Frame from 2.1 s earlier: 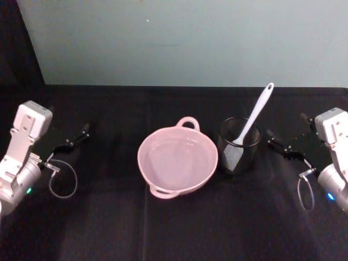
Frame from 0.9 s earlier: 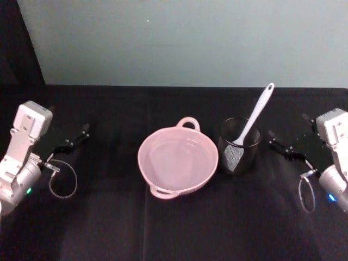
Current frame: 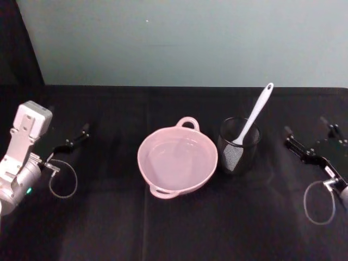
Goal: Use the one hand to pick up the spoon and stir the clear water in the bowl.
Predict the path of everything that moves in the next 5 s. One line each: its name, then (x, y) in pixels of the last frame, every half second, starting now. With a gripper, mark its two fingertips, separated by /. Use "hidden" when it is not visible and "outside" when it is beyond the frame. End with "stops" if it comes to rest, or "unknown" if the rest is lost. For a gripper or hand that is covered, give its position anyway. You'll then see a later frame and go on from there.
white silicone spatula: (247, 129) (247, 129) (247, 129) (247, 129) (247, 129) (248, 128) (246, 120) (246, 108) (247, 103) (248, 100) (241, 87)
robot's right gripper: (285, 131)/(318, 121) (264, 109)/(291, 105) (258, 95)/(280, 98) (251, 94)/(271, 97) (256, 94)/(267, 96) (261, 95)/(264, 95) (258, 86)/(261, 86) (252, 72)/(255, 70) (252, 68)/(256, 66) (252, 68)/(256, 66) (247, 47)/(251, 45)

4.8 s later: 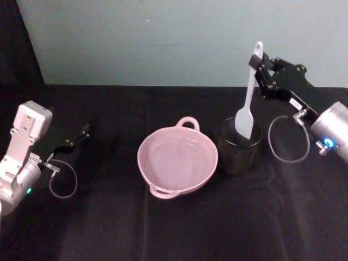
white silicone spatula: (249, 95) (227, 86) (198, 106) (171, 127) (162, 134) (162, 126) (177, 121) (190, 127) (176, 136) (162, 128) (175, 118)
robot's right gripper: (252, 59)/(257, 57) (224, 46)/(229, 43) (190, 70)/(194, 68) (166, 97)/(170, 94) (156, 108)/(159, 105) (152, 98)/(156, 95) (170, 90)/(173, 87) (189, 97)/(192, 94) (172, 109)/(175, 106) (153, 98)/(157, 96) (170, 87)/(173, 84)

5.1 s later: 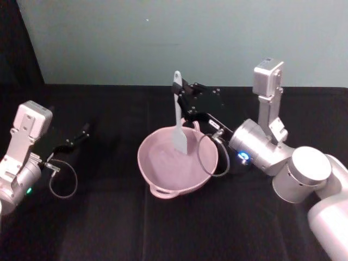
white silicone spatula: (179, 116) (189, 126) (164, 137) (159, 126) (171, 123) (188, 122) (170, 135) (169, 127) (172, 114) (188, 120) (181, 132)
robot's right gripper: (174, 87)/(178, 84) (185, 96)/(189, 94) (160, 107)/(163, 104) (149, 97)/(152, 94) (167, 84)/(171, 82) (183, 93)/(186, 90) (165, 108)/(169, 105) (146, 101)/(150, 98) (167, 84)/(170, 82) (186, 90)/(190, 88) (175, 105)/(179, 102)

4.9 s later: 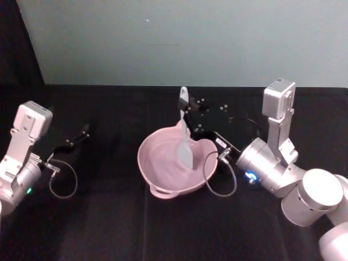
white silicone spatula: (185, 132) (165, 131) (162, 123) (165, 123) (164, 132) (162, 141) (156, 133) (171, 121) (184, 127) (168, 139) (155, 131)
robot's right gripper: (180, 102)/(184, 100) (155, 107)/(158, 104) (152, 93)/(156, 90) (176, 89)/(179, 87) (185, 101)/(189, 98) (162, 114)/(165, 111) (145, 107)/(149, 104) (164, 91)/(167, 89) (182, 99)/(186, 96) (162, 112)/(165, 109) (146, 103)/(150, 100)

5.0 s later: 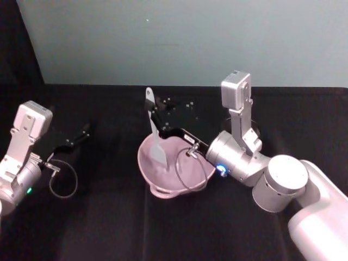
white silicone spatula: (155, 131) (171, 120) (173, 123) (175, 126) (187, 117) (224, 91) (245, 82) (241, 101) (238, 120) (239, 127) (242, 128)
robot's right gripper: (146, 103)/(150, 100) (164, 93)/(167, 90) (185, 94)/(189, 92) (171, 102)/(175, 99) (184, 81)/(187, 78) (232, 38)/(237, 36) (261, 49)/(265, 48) (250, 77)/(254, 76) (245, 94)/(249, 93) (252, 99)/(255, 99) (261, 85)/(277, 85)

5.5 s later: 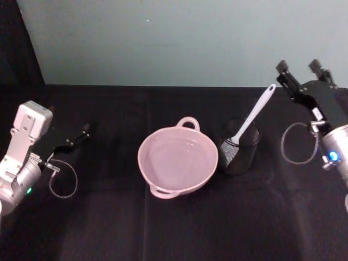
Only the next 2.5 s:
robot's right gripper: (280, 65)/(312, 63) (290, 96)/(323, 89) (268, 118)/(298, 107) stops

